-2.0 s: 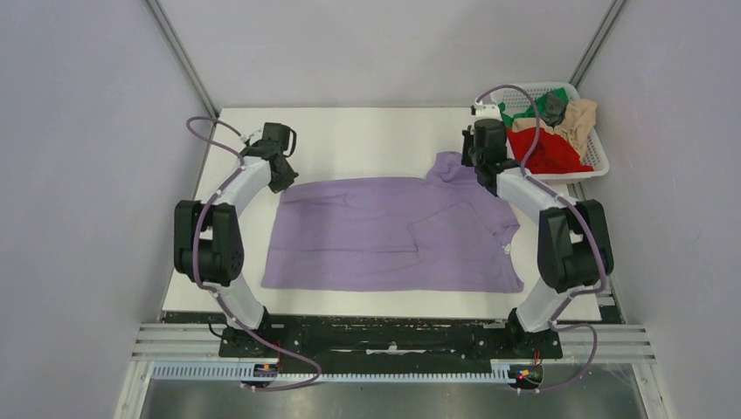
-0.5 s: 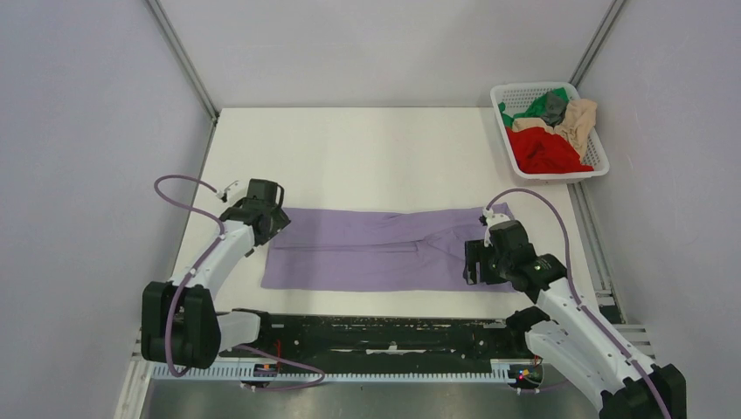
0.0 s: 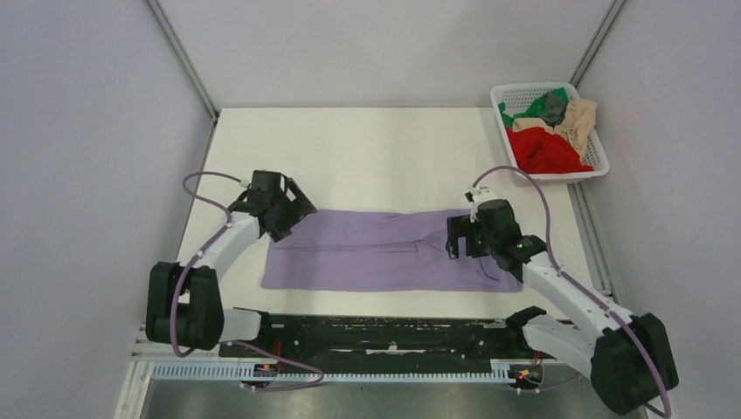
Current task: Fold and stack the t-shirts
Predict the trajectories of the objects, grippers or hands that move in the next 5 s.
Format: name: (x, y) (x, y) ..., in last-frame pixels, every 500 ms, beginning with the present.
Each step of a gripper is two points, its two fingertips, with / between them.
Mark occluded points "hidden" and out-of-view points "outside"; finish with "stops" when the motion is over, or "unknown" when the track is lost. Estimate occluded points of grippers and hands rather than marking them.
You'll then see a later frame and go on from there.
purple t-shirt: (391, 250) (391, 250) (390, 249) (388, 246) (375, 229) (377, 214) (387, 213) (387, 213) (387, 213) (387, 210) (387, 202)
robot's left gripper: (291, 230)/(314, 210) (294, 241)/(317, 221) (290, 234)/(313, 215) (312, 234)/(337, 220) (310, 244)/(334, 228) (363, 261)/(389, 253) (367, 265)/(395, 261) (321, 288)/(350, 284) (332, 300)/(343, 297) (343, 301)/(343, 301) (351, 306)/(351, 306)
robot's right gripper: (446, 246)/(477, 241) (434, 256)/(460, 248) (435, 283)/(460, 271) (445, 257)/(473, 260) (424, 191)/(450, 195) (380, 135)/(402, 129) (407, 108)/(436, 99) (414, 239)/(441, 225) (417, 317)/(434, 296) (420, 310)/(427, 303) (425, 308)/(425, 308)

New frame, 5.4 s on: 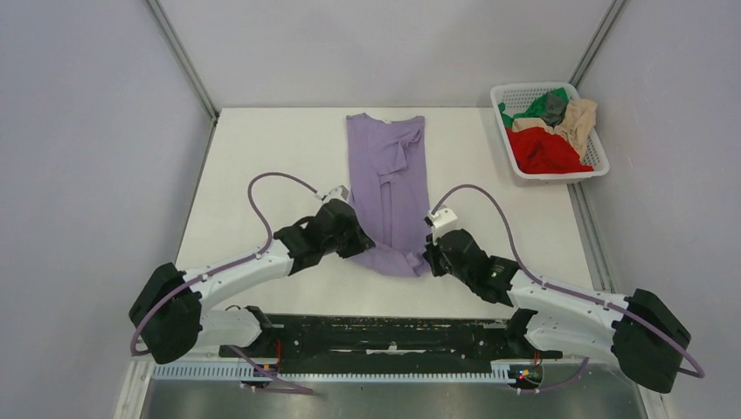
purple t-shirt: (388, 194) (387, 182) (387, 177) (387, 177) (387, 177) (387, 177) (386, 200) (386, 226) (388, 208) (388, 197) (391, 191)
robot's left gripper: (373, 243)/(373, 243) (359, 197)/(359, 197) (360, 183)/(360, 183) (345, 181)/(369, 168) (331, 237)/(355, 224) (350, 235)/(356, 231) (353, 241)/(353, 241) (345, 273)/(345, 273) (351, 222)/(351, 222) (352, 172)/(352, 172) (358, 158)/(358, 158)
robot's right gripper: (425, 255)/(425, 254) (419, 198)/(419, 198) (422, 180)/(422, 179) (412, 169)/(439, 163) (422, 229)/(448, 224) (421, 240)/(435, 237) (422, 251)/(423, 251) (421, 289)/(421, 289) (426, 226)/(426, 226) (433, 179)/(433, 179) (433, 163)/(434, 163)

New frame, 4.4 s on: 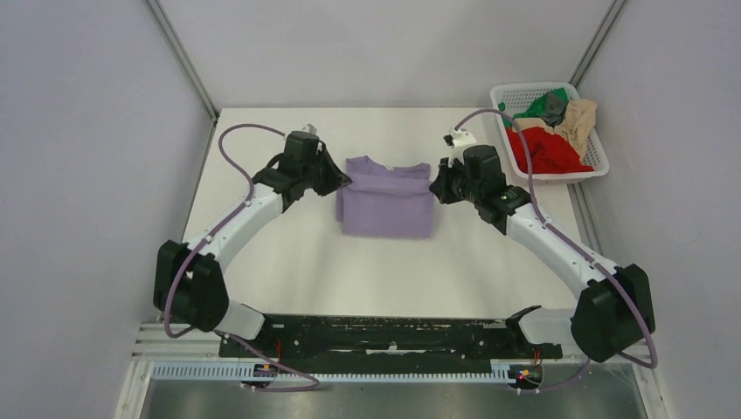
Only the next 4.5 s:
purple t-shirt: (387, 199) (391, 192) (391, 189) (391, 189) (382, 186) (341, 173) (280, 147) (266, 142) stops
robot's left gripper: (349, 181)/(349, 181) (357, 159)/(357, 159) (349, 160)/(369, 144) (345, 181)/(370, 172) (357, 183)/(357, 183) (306, 159)/(306, 159) (248, 131)/(248, 131) (223, 114)/(249, 111) (268, 139)/(299, 132) (317, 245)/(347, 241)
robot's right gripper: (432, 187)/(432, 187) (433, 164)/(433, 164) (418, 155)/(442, 153) (434, 163)/(462, 161) (451, 173)/(483, 170) (460, 175)/(493, 172) (471, 177)/(505, 176) (469, 181)/(503, 180) (466, 189)/(498, 191) (466, 235)/(497, 237)

